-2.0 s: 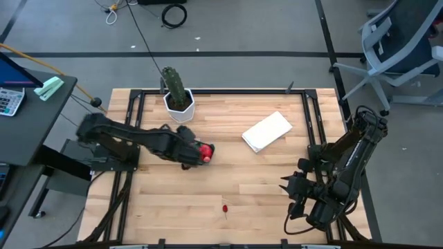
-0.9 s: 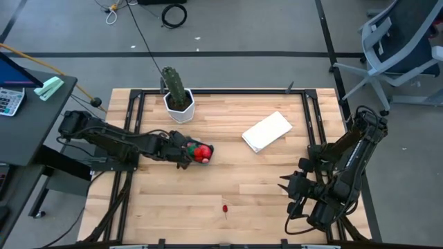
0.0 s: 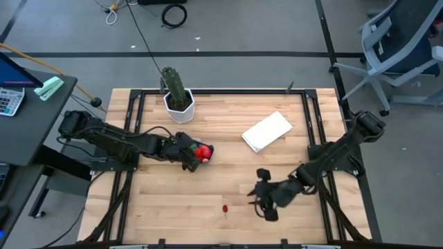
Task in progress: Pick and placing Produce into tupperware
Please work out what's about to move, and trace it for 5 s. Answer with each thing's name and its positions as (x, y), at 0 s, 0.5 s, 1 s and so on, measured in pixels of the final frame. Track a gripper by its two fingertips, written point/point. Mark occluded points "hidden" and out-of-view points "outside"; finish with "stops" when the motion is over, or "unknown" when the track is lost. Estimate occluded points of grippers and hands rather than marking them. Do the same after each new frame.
small red radish: (225, 209) (225, 209) (225, 209) (225, 208) (225, 207) (224, 207) (223, 203) (215, 177) (204, 161) (199, 159) (199, 158)
robot's left gripper: (194, 151)/(197, 155) (194, 152)/(197, 155) (193, 152)/(196, 155) (193, 152)/(196, 155) (193, 154)/(196, 157) (193, 156)/(196, 159) (193, 156)/(196, 159) (197, 155)/(199, 158) (198, 138)/(200, 141) stops
robot's right gripper: (249, 204)/(248, 197) (236, 189)/(235, 180) (229, 212)/(226, 203) (224, 221)/(219, 214) (227, 223)/(222, 216) (226, 218)/(222, 211) (223, 213)/(223, 212) (213, 178)/(213, 178) (203, 165)/(203, 165) (199, 164)/(199, 164) (203, 159)/(203, 158)

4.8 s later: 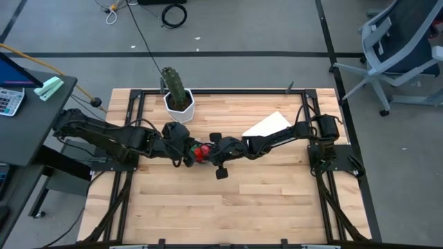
robot's left gripper: (195, 139)/(197, 142) (195, 139)/(197, 142) (173, 138)/(175, 141) (161, 130)/(162, 132) (167, 179)/(165, 183) (170, 172)/(169, 176) (167, 164)/(165, 167) (173, 156)/(172, 159) (175, 158)/(174, 161) stops
robot's right gripper: (202, 160)/(202, 160) (204, 162)/(203, 157) (244, 147)/(243, 140) (284, 162)/(281, 156) (282, 153)/(281, 147) (279, 149)/(278, 143) (278, 148)/(278, 143) (278, 138)/(280, 133) (277, 144)/(278, 139) stops

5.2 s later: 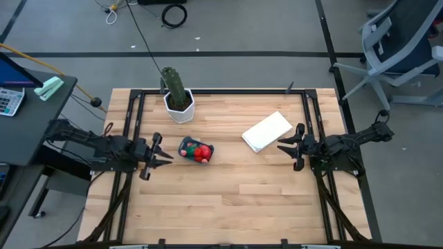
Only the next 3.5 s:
robot's left gripper: (173, 158)/(172, 162) (168, 150)/(166, 154) (162, 141)/(162, 145) stops

